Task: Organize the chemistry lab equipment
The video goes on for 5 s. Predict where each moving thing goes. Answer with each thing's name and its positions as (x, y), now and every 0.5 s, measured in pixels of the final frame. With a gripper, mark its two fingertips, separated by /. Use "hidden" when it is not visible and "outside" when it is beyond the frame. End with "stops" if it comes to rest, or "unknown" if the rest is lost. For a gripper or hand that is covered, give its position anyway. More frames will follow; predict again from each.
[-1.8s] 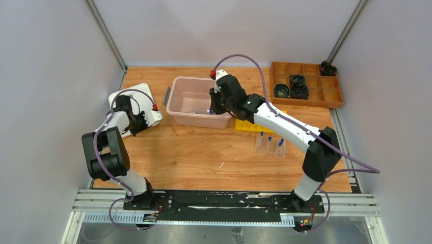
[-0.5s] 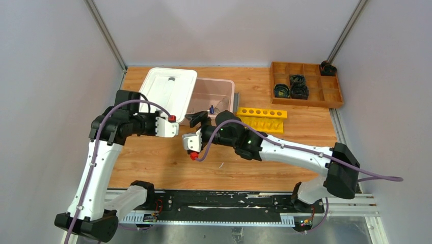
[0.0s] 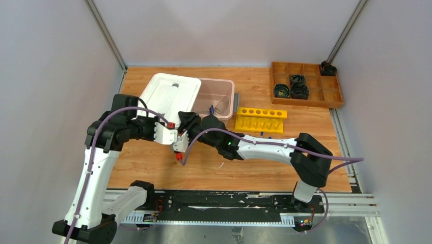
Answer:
white bin lid with grey handle: (169, 99) (165, 90) (207, 50) (218, 57) (207, 81) (200, 86) (194, 91) (194, 96) (195, 100) stops
robot's left gripper: (158, 125)/(158, 125) (160, 107)/(158, 131) (134, 55)/(158, 78) (143, 65)/(167, 81) (152, 82)/(171, 98) (160, 93)/(175, 109) (161, 92)/(176, 107) (163, 96)/(177, 110) (165, 95)/(179, 108) (141, 86)/(160, 96) (147, 111)/(163, 120)
robot's right gripper: (179, 119)/(178, 114) (175, 108)/(175, 106) (203, 72)/(205, 69) (227, 65)/(230, 65) (218, 81)/(219, 82) (214, 84)/(215, 85) (213, 88)/(215, 91) (217, 93)/(223, 100) (231, 91)/(242, 96) (219, 92)/(229, 91) (219, 94)/(229, 91)

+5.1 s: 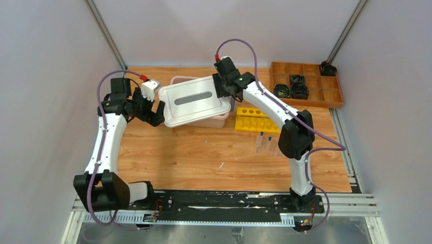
robot's left gripper: (149, 110)/(164, 119) (150, 99)/(165, 107) (158, 95)/(172, 103) (156, 92)/(171, 99) (158, 87)/(172, 94) (155, 82)/(170, 90) (154, 82)/(170, 89) (151, 82)/(167, 87) (151, 86)/(167, 89) (155, 90)/(170, 93) (157, 92)/(171, 97)
robot's right gripper: (220, 93)/(229, 91) (226, 95)/(231, 95) (228, 100)/(232, 100) (223, 100)/(228, 101) (223, 99)/(229, 100) (224, 92)/(230, 94) (223, 92)/(229, 94) (222, 92)/(240, 96) (220, 105)/(236, 112) (216, 101)/(227, 109) (219, 101)/(226, 105)

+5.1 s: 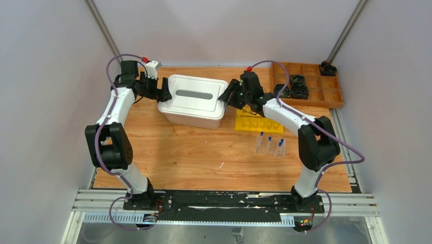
robot's left gripper: (157, 92)/(172, 97) (157, 92)/(171, 97) (156, 93)/(170, 96) (163, 102)/(173, 98) (167, 101)/(173, 99) (168, 99)/(174, 98) (165, 99)/(176, 100) (145, 79)/(164, 86) (139, 123)/(157, 127) (151, 118)/(168, 120) (156, 123)/(173, 127)
robot's right gripper: (219, 99)/(227, 103) (220, 100)/(226, 102) (223, 99)/(230, 101) (224, 99)/(231, 100) (224, 99)/(231, 99) (225, 99)/(232, 99) (226, 98)/(232, 98) (236, 91)/(257, 89) (300, 124)/(320, 133) (301, 129)/(319, 137) (288, 128)/(307, 131)

